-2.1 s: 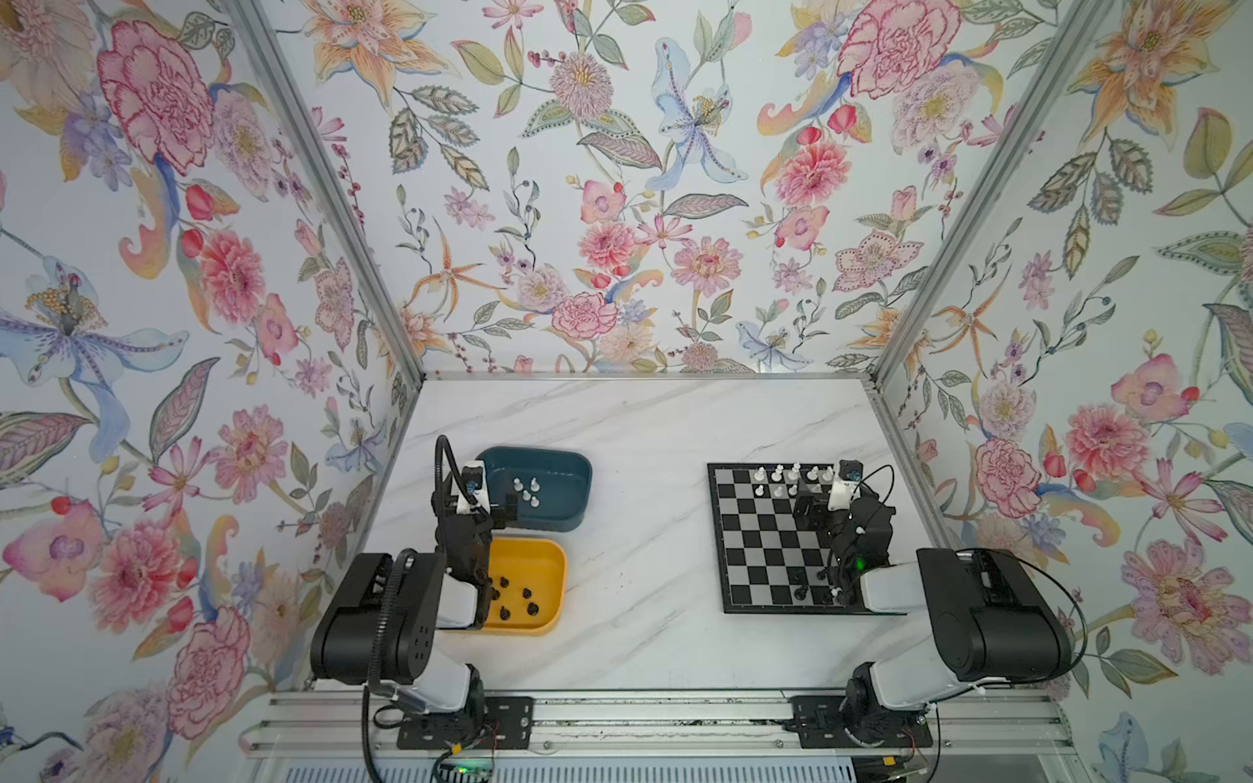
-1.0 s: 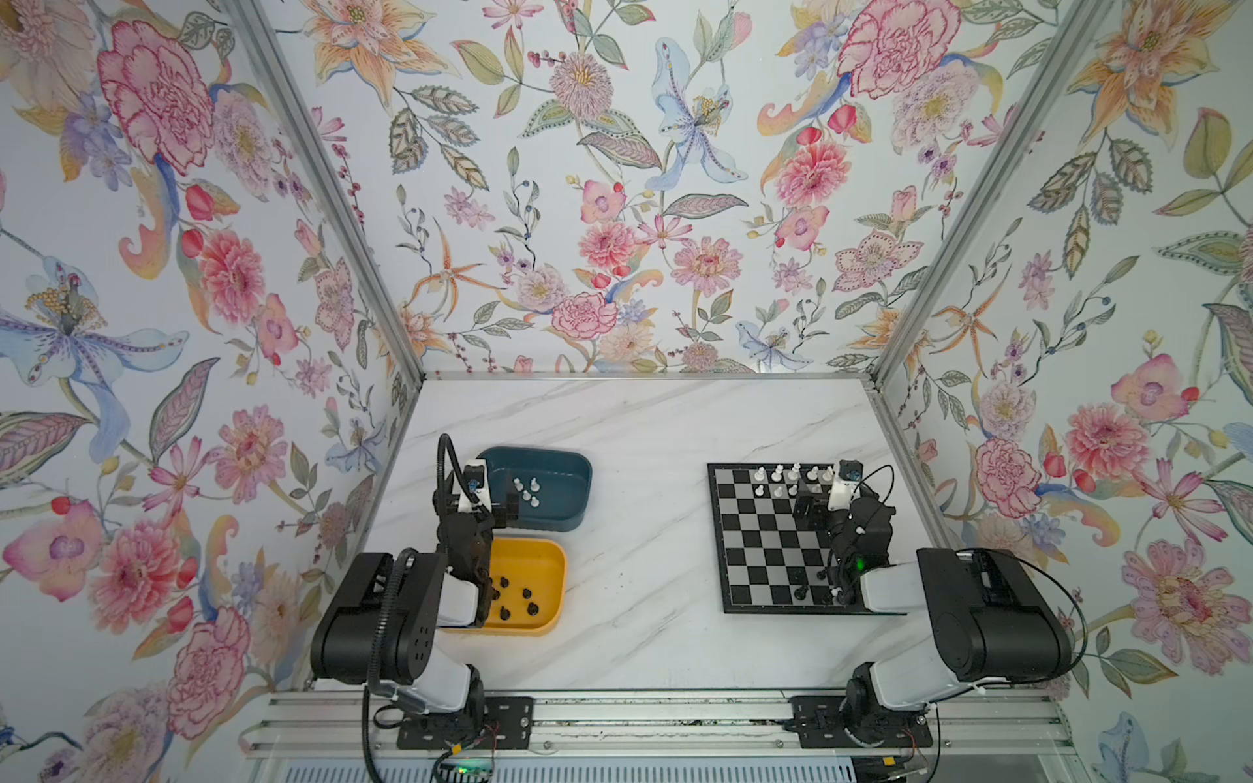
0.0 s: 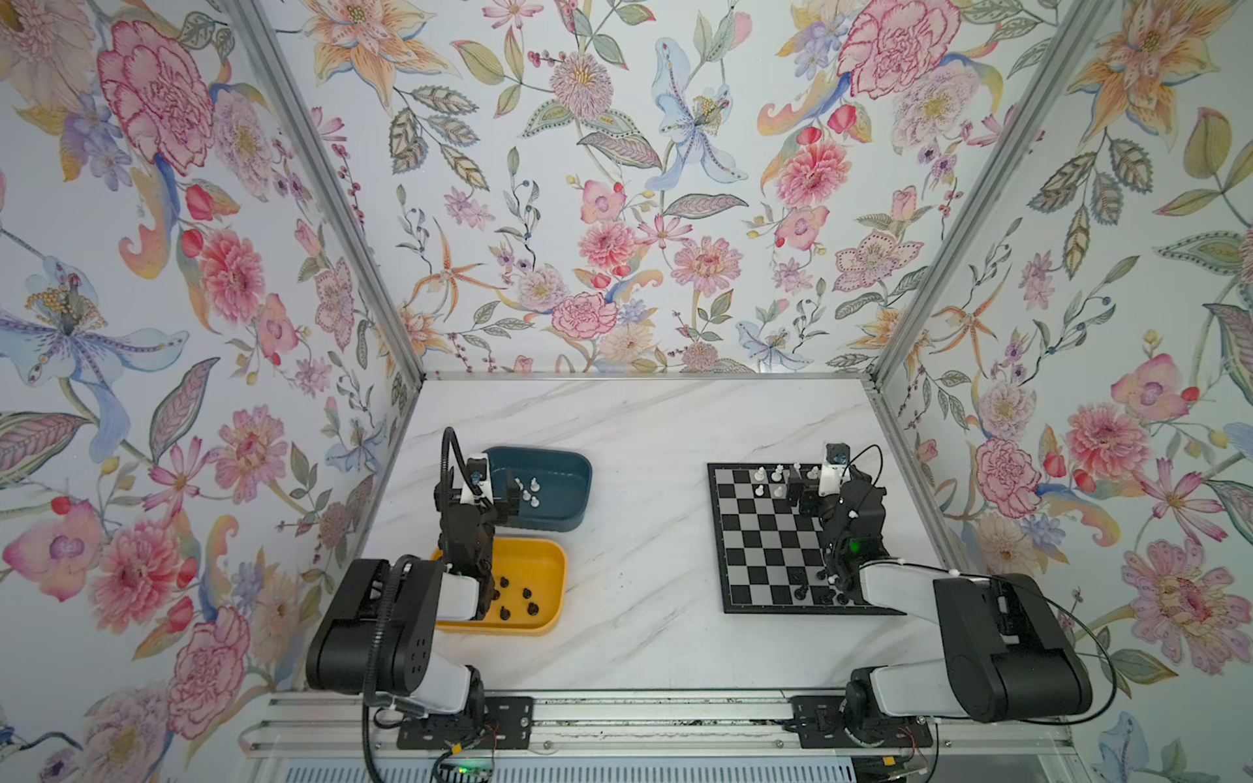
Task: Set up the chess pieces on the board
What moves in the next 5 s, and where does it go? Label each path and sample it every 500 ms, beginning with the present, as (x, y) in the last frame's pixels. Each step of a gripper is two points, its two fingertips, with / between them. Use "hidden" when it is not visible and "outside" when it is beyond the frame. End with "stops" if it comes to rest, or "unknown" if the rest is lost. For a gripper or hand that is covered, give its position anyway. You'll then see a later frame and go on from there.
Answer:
chessboard: (799, 536) (799, 536) (799, 536) (799, 536) (799, 536) (799, 536) (797, 536) (791, 536) (770, 535) (738, 532) (706, 530)
robot's left gripper: (460, 472)/(510, 468) (477, 408)/(530, 409) (566, 396)/(615, 409) (590, 387)/(637, 400) (602, 384)/(647, 397) (610, 377)/(654, 390) (615, 373)/(658, 386) (617, 374)/(660, 388) (608, 386)/(652, 400) (583, 389)/(627, 400) (540, 397)/(587, 401)
robot's right gripper: (792, 471)/(843, 470) (853, 421)/(854, 421) (921, 497)/(922, 497) (917, 526)/(918, 527) (899, 551)/(900, 552) (893, 553)/(894, 554) (888, 549)/(889, 550) (876, 540)/(877, 541) (854, 534)/(855, 535) (821, 530)/(822, 531) (785, 523)/(787, 524)

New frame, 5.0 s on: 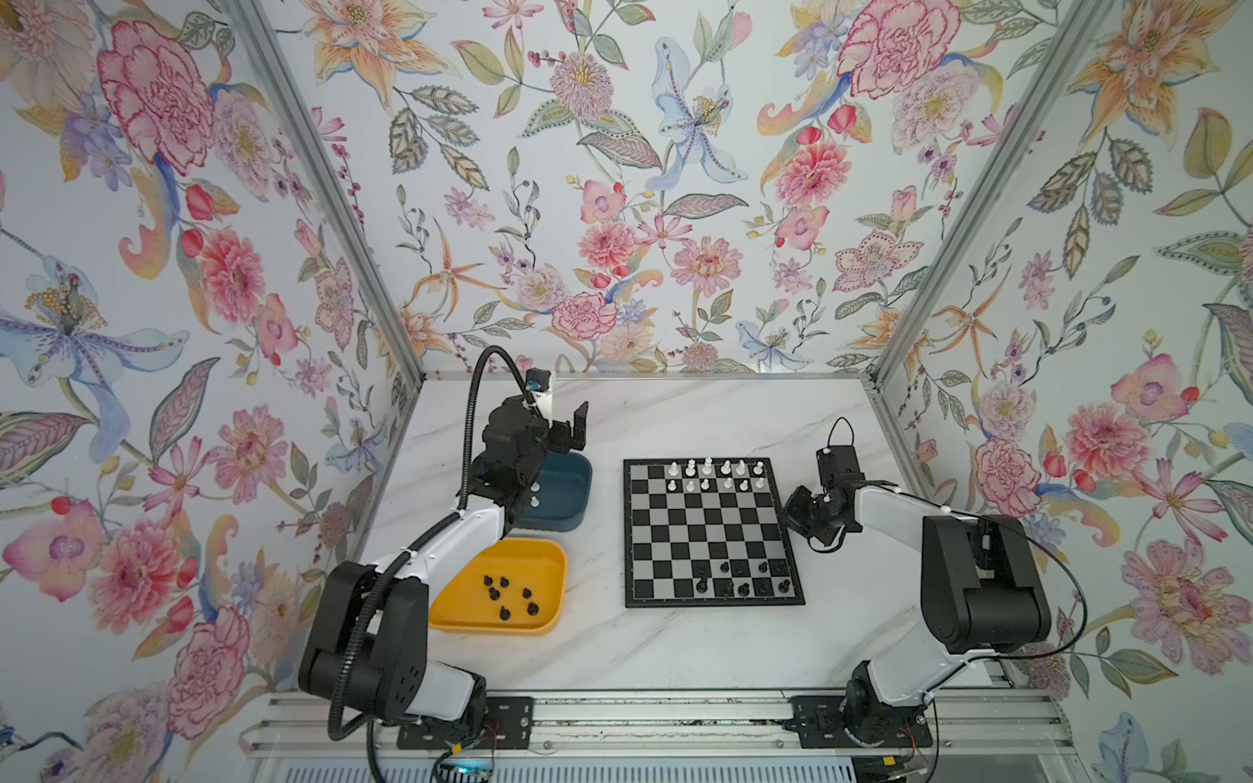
teal bin: (529, 489) (529, 489) (529, 489) (529, 489) (529, 489) (529, 489) (529, 489) (529, 489) (528, 493) (525, 510) (529, 527)
yellow bin: (493, 585) (493, 585) (493, 585) (493, 585) (493, 585) (493, 585) (493, 585) (493, 585) (493, 586) (489, 596) (488, 617)
white chess piece: (535, 485) (535, 485) hidden hidden (535, 485) (535, 485) (535, 485) (535, 485) (534, 490) (531, 508) (533, 525)
white chess piece: hidden hidden hidden hidden hidden (517, 484) (517, 484) (517, 484) (516, 490) (513, 509) (515, 525)
white chess pawn: hidden (527, 495) hidden hidden (527, 495) (527, 495) (527, 495) (527, 495) (526, 500) (523, 519) (525, 534)
robot's left gripper: (542, 396)/(588, 401) (519, 420)/(567, 419) (501, 447)/(547, 439) (514, 515)/(557, 498) (497, 492)/(539, 475) (482, 429)/(520, 414) (500, 402)/(534, 392) (509, 417)/(540, 409) (512, 443)/(541, 437) (512, 462)/(540, 456) (520, 477)/(549, 471)
robot's right gripper: (787, 523)/(788, 524) (769, 497)/(810, 522) (739, 435)/(786, 445) (740, 447)/(786, 453) (733, 441)/(778, 449) (708, 414)/(751, 423) (707, 413)/(751, 422) (710, 425)/(753, 434) (711, 436)/(754, 446) (714, 456)/(757, 465) (719, 465)/(764, 474)

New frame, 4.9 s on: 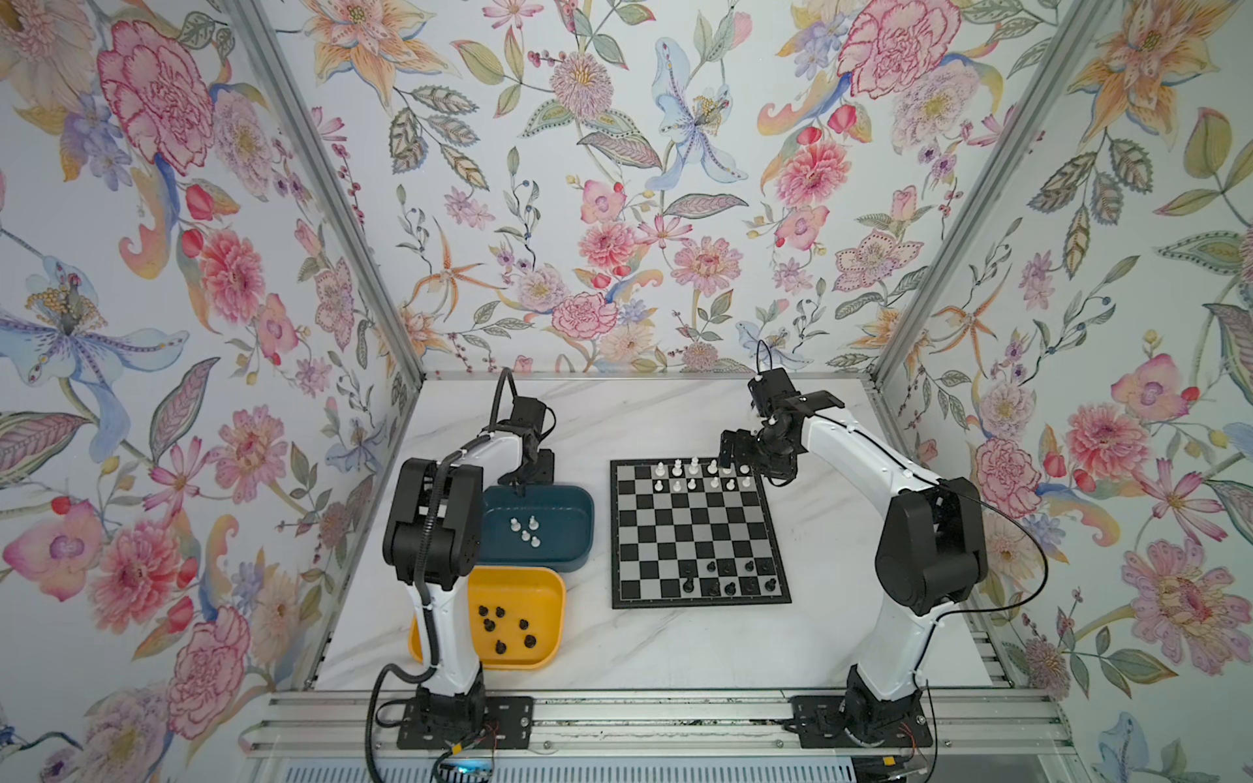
robot's left gripper: (520, 476)/(549, 471) (519, 439)/(554, 432) (523, 505)/(556, 495) (526, 517)/(559, 507) (530, 518)/(561, 511) (534, 519)/(558, 515) (532, 520)/(552, 517) (535, 521)/(550, 519) (536, 520)/(543, 519) (539, 513)/(542, 513) (551, 469)/(554, 469)
robot's right gripper: (719, 464)/(763, 473) (721, 460)/(767, 469) (712, 435)/(758, 442) (676, 472)/(717, 469) stops

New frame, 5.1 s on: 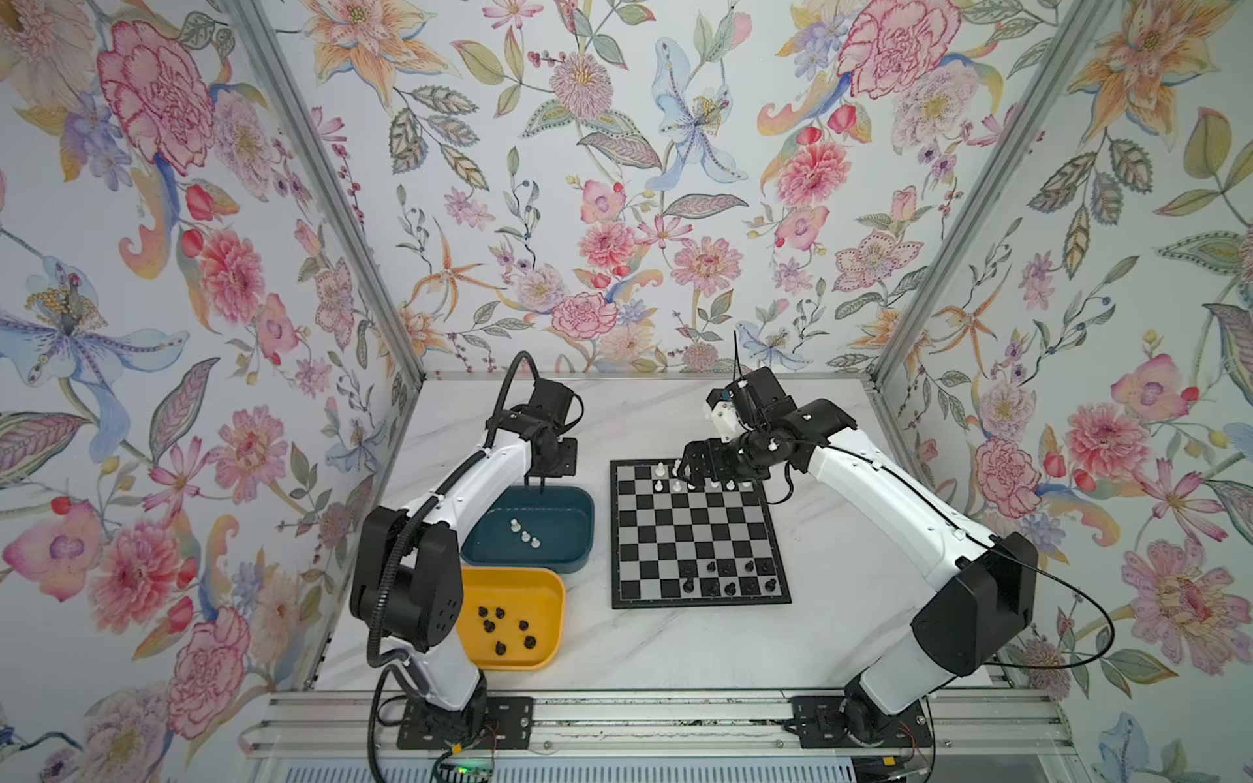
robot's left gripper: (559, 464)/(562, 463) (605, 464)/(608, 463) (637, 457)/(640, 457) (647, 465)/(650, 465) (648, 466)/(650, 466) (644, 464)/(654, 464) (640, 462)/(654, 462) (608, 416)/(628, 414) (522, 503)/(539, 497) (509, 523)/(524, 516) (511, 526)/(525, 520)
robot's right gripper: (679, 475)/(724, 471) (705, 477)/(750, 477) (727, 480)/(773, 484) (738, 477)/(783, 483) (741, 475)/(786, 482) (741, 474)/(787, 482) (741, 474)/(787, 482) (740, 473)/(785, 481) (711, 479)/(755, 483) (702, 479)/(745, 482) (701, 480)/(745, 483)

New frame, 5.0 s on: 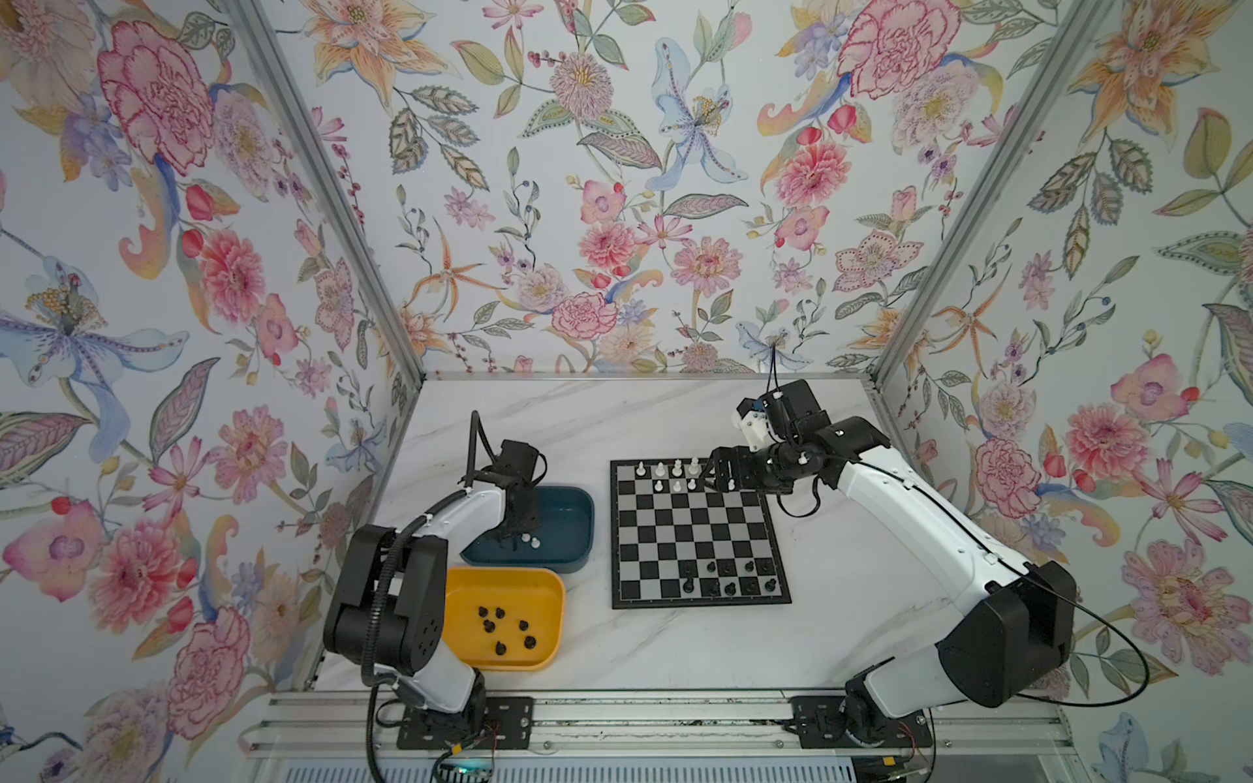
robot's left gripper: (511, 526)/(525, 520) (514, 527)/(526, 522) (515, 527)/(522, 524) (517, 522)/(521, 520) (530, 486)/(535, 485) (588, 463)/(592, 462) (623, 463)/(627, 462) (629, 468)/(633, 467) stops
robot's right gripper: (701, 480)/(745, 483) (701, 480)/(745, 482) (701, 480)/(745, 482) (699, 478)/(743, 481) (695, 479)/(739, 481) (703, 481)/(748, 484) (721, 479)/(766, 485) (731, 482)/(777, 490) stops

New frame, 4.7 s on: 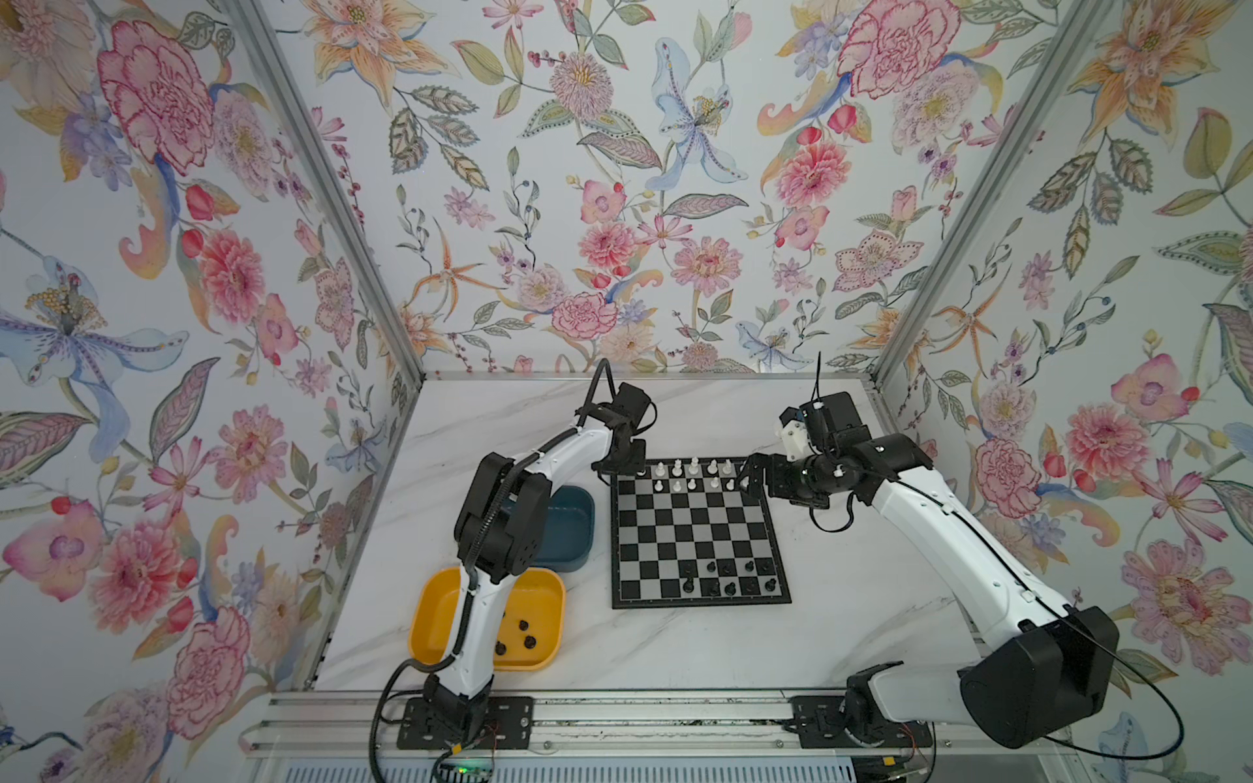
robot's left gripper: (625, 468)/(635, 467) (620, 463)/(635, 461) (571, 438)/(589, 434) (518, 523)/(534, 517) (521, 529)/(536, 523) (521, 541)/(533, 536) (521, 540)/(533, 535) (524, 533)/(533, 529) (528, 530)/(530, 528) (535, 485)/(538, 484) (607, 478)/(610, 478)
robot's right gripper: (736, 484)/(782, 493) (736, 484)/(782, 493) (731, 483)/(777, 491) (708, 488)/(752, 492) (709, 486)/(754, 491) (710, 485)/(755, 490) (710, 485)/(755, 490) (710, 486)/(754, 491) (709, 486)/(754, 491) (708, 487)/(753, 492) (725, 486)/(770, 494)

